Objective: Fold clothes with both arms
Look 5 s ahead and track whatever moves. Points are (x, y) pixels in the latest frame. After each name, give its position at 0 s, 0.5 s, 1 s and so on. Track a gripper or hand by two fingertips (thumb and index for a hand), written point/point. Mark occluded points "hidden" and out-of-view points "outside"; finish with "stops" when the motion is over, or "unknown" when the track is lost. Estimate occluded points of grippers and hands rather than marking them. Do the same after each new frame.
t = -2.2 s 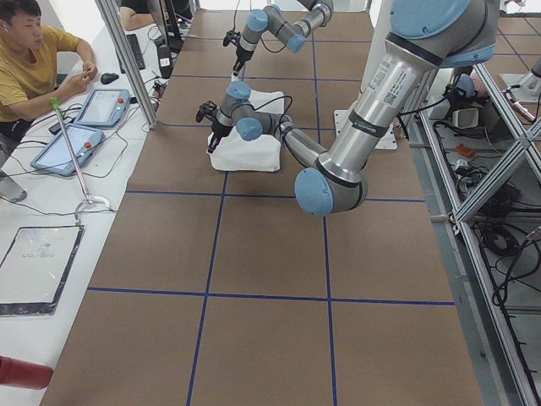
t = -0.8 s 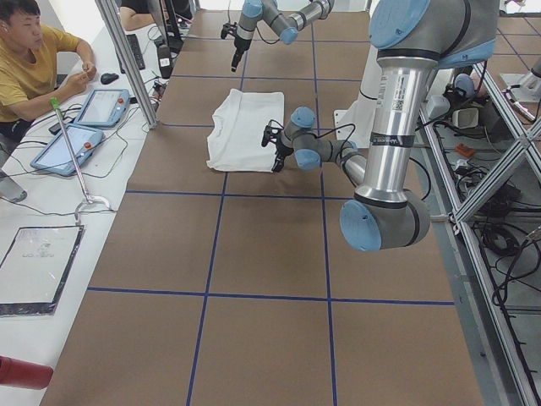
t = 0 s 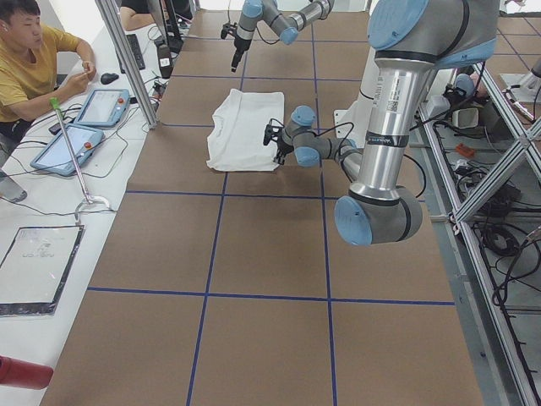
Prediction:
white cloth garment: (248, 132) (241, 143) (232, 152) (221, 157) (216, 159) (214, 161) (213, 162) (213, 162) (213, 162) (213, 162) (228, 150)
robot's left gripper: (275, 163)/(276, 159) (263, 169)/(263, 169) (220, 187)/(221, 186) (177, 183)/(177, 182) (166, 174)/(170, 170) (173, 175)/(186, 161) (175, 177)/(188, 163) (178, 179)/(190, 165) stops
robot's right gripper: (234, 72)/(239, 62) (234, 72)/(239, 62) (236, 73)/(240, 64) (243, 81)/(248, 72) (247, 89)/(254, 81) (246, 109)/(257, 102) (245, 127)/(256, 121) (247, 135)/(256, 129) (251, 136)/(258, 129) (253, 134)/(255, 132) (256, 125)/(257, 125)

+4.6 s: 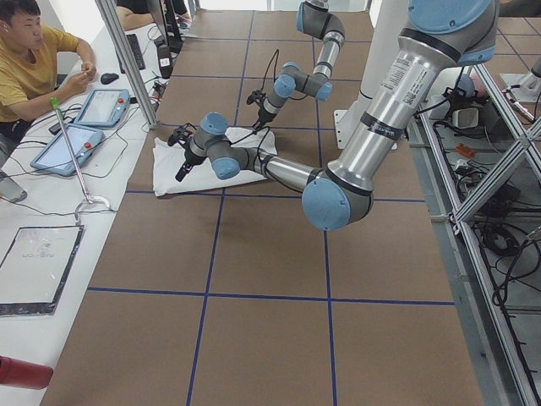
white cloth garment: (213, 162) (233, 146) (252, 132) stops
human hand on the left: (86, 73)/(90, 77) (87, 72)/(90, 76) (88, 71)/(91, 74) (87, 72)/(90, 75) (86, 72)/(89, 76) (80, 69)/(84, 73) (74, 66)/(78, 70) outside outside outside outside
robot's right gripper: (254, 133)/(254, 133) (259, 120)/(260, 119) (282, 102)/(282, 102) (287, 101)/(289, 98) (272, 101)/(278, 91) (257, 113)/(264, 100) (255, 119)/(262, 105) (257, 121)/(262, 106) (259, 120)/(264, 105) (261, 118)/(265, 102) (265, 108)/(267, 91)

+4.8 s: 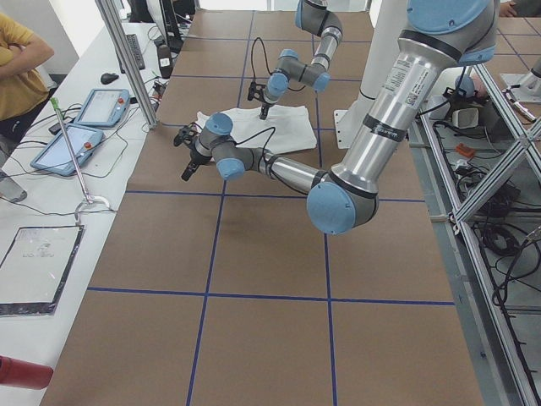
human hand on the left: outside outside outside outside (8, 85)/(12, 91) (24, 60)/(21, 64) (67, 65)/(68, 67) (90, 73)/(95, 76) stops
human hand on the right: outside outside outside outside outside (52, 71)/(53, 79) (72, 73)/(77, 79) (85, 74)/(91, 79) stops
robot's right gripper: (262, 114)/(266, 98) (267, 100)/(269, 84) (265, 100)/(268, 84) (269, 109)/(270, 96) (287, 112)/(285, 105) (297, 112)/(296, 110) (294, 110)/(292, 107) (292, 112)/(289, 105) (293, 116)/(289, 109) (292, 110)/(292, 110) (291, 101)/(291, 101)

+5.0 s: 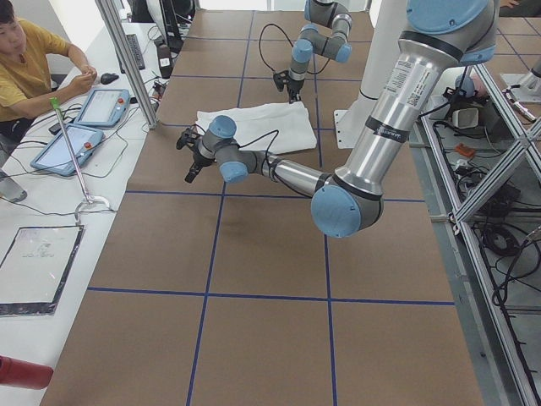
robot's left gripper: (189, 181)/(199, 165) (190, 180)/(201, 164) (203, 163)/(215, 147) (253, 140)/(260, 121) (291, 147)/(292, 129) (309, 148)/(308, 132) (314, 150)/(313, 138) (313, 149)/(313, 139) (311, 142)/(311, 142) (302, 136)/(302, 135) (300, 136)/(300, 135)
robot's right gripper: (291, 101)/(291, 100) (295, 98)/(295, 96) (275, 88)/(276, 80) (270, 72)/(271, 65) (272, 68)/(272, 62) (271, 68)/(272, 62) (271, 68)/(271, 62) (271, 68)/(271, 62) (271, 68)/(271, 62) (273, 75)/(278, 70) (290, 95)/(299, 90)

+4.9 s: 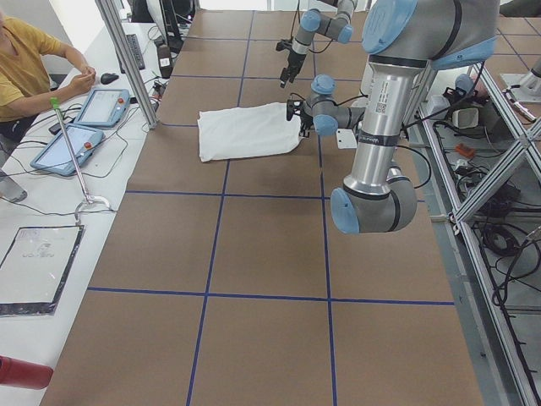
white cloth garment: (252, 131) (252, 131) (252, 131) (252, 131) (252, 131) (252, 131) (255, 129) (261, 127) (266, 124) (264, 124) (257, 125)
robot's left gripper: (300, 136)/(300, 135) (300, 135)/(300, 135) (300, 135)/(300, 134) (300, 134)/(300, 134) (300, 134)/(300, 134) (300, 134)/(300, 134) (300, 133)/(300, 133) (304, 122)/(304, 122) (311, 110)/(311, 110) (286, 113)/(286, 113) (249, 123)/(249, 123)
robot's right gripper: (285, 91)/(294, 86) (298, 103)/(308, 99) (301, 110)/(313, 105) (300, 113)/(311, 108) (298, 114)/(308, 110) (297, 115)/(305, 113) (295, 110)/(296, 110) (299, 90)/(300, 90) (310, 80)/(311, 79) (289, 81)/(289, 80) (254, 91)/(255, 90)

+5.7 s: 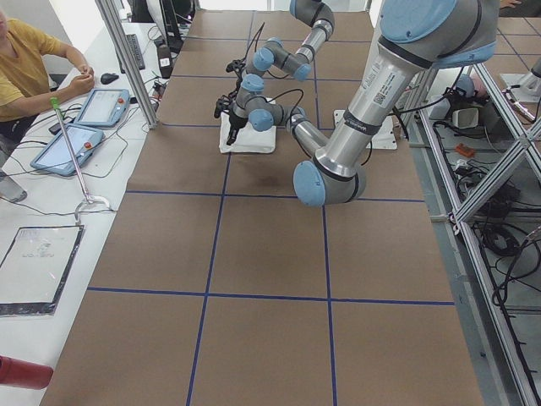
robot's left gripper: (229, 143)/(229, 142) (224, 144)/(230, 130) (224, 147)/(233, 132) (208, 192)/(226, 176) (214, 265)/(229, 242) (230, 287)/(242, 259) (236, 291)/(247, 263) (246, 283)/(255, 255) (248, 284)/(257, 256) stops
robot's right gripper: (231, 103)/(233, 102) (229, 107)/(239, 100) (229, 95)/(237, 85) (232, 46)/(233, 36) (257, 20)/(256, 11) (269, 3)/outside (273, 2)/outside (274, 3)/outside stops

